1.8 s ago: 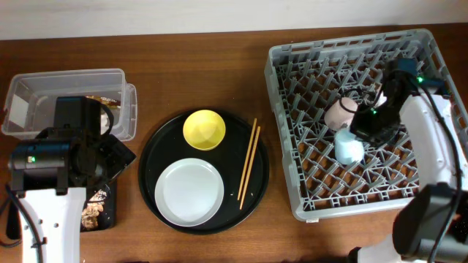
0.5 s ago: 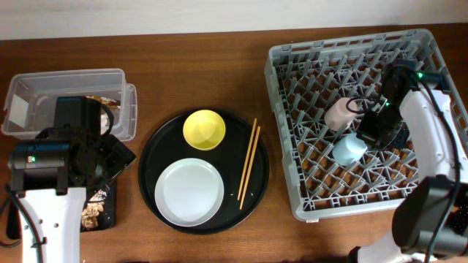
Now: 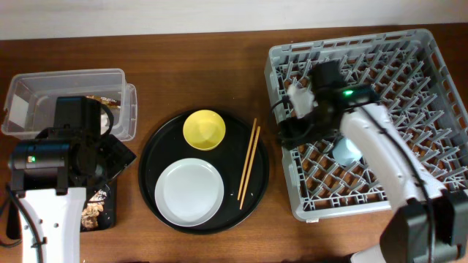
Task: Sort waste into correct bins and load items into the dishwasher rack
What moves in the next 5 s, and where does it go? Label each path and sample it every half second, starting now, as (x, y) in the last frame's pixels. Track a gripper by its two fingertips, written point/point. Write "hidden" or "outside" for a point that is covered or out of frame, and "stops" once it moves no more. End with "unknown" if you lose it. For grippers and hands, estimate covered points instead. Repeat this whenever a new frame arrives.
wooden chopstick: (249, 168) (249, 168) (249, 168) (249, 168) (249, 168) (249, 168) (249, 167) (249, 167) (249, 167) (249, 167) (258, 156)
wooden chopstick: (247, 159) (247, 159) (247, 159) (247, 159) (247, 159) (247, 159) (247, 159) (244, 159) (241, 158) (237, 157) (236, 157)
right gripper: (286, 135)/(291, 145) (282, 138)/(288, 138) (277, 127)/(284, 127) (270, 128)/(283, 128) (250, 138)/(264, 141) (243, 157)/(257, 161) (245, 159)/(254, 161) (245, 159)/(253, 161) (245, 160)/(252, 160) (246, 160)/(252, 160) (259, 145)/(265, 146)

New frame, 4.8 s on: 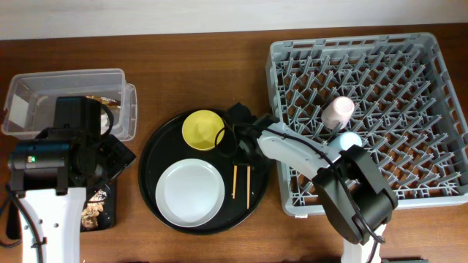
wooden chopstick: (249, 167) (273, 140) (298, 113) stops
wooden chopstick: (236, 157) (236, 157) (236, 157) (236, 157) (236, 157) (236, 157) (244, 152) (280, 127) (306, 109) stops
right gripper: (246, 160)/(251, 160) (278, 123)/(286, 125) (309, 87)/(321, 89) (244, 119)/(257, 123) (231, 142)/(246, 143) (233, 150)/(240, 150) (241, 146)/(246, 146) (279, 115)/(284, 116) (308, 83)/(313, 84) (309, 71)/(314, 72) (304, 77)/(310, 79)

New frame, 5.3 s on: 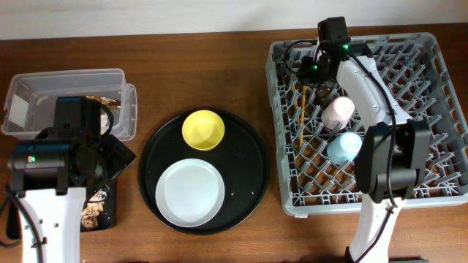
yellow bowl: (203, 130) (203, 130) (203, 130) (205, 130) (243, 86) (306, 42) (320, 51) (340, 72) (345, 77) (340, 81) (339, 83)
right gripper: (301, 83)/(309, 84) (283, 83)/(297, 87) (189, 131)/(202, 130) (183, 145)/(192, 140) (224, 95)/(229, 92) (301, 34)/(303, 37) (322, 37)/(323, 41) (379, 54)/(385, 63) (358, 57)/(369, 67) (344, 64)/(357, 73) (267, 116)/(276, 117)

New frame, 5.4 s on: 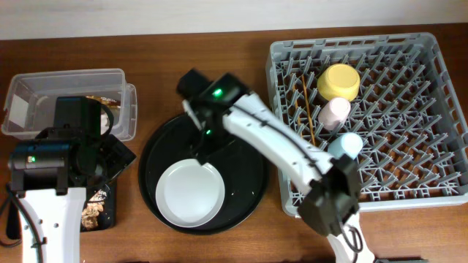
pale grey plate: (189, 192) (206, 156) (223, 121) (261, 105) (302, 91) (313, 87) stops
right gripper: (197, 162)/(203, 156) (218, 129)/(223, 125) (238, 96)/(242, 93) (263, 94)/(267, 92) (287, 94)/(292, 93) (308, 133)/(311, 144) (328, 185)/(328, 215) (319, 178)/(346, 176) (319, 169)/(360, 155) (328, 162)/(371, 156) (333, 159)/(376, 157)

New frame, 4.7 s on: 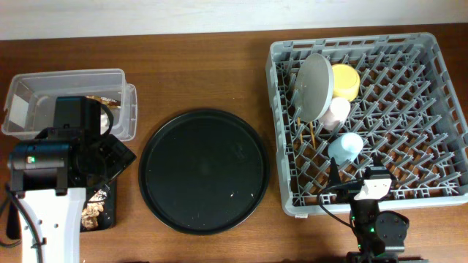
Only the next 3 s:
left gripper: (77, 165)/(110, 134) (77, 171)/(109, 140) (99, 169)/(139, 155) (117, 167)/(161, 166) (117, 169)/(158, 167) (113, 172)/(150, 171) (112, 172)/(148, 172)

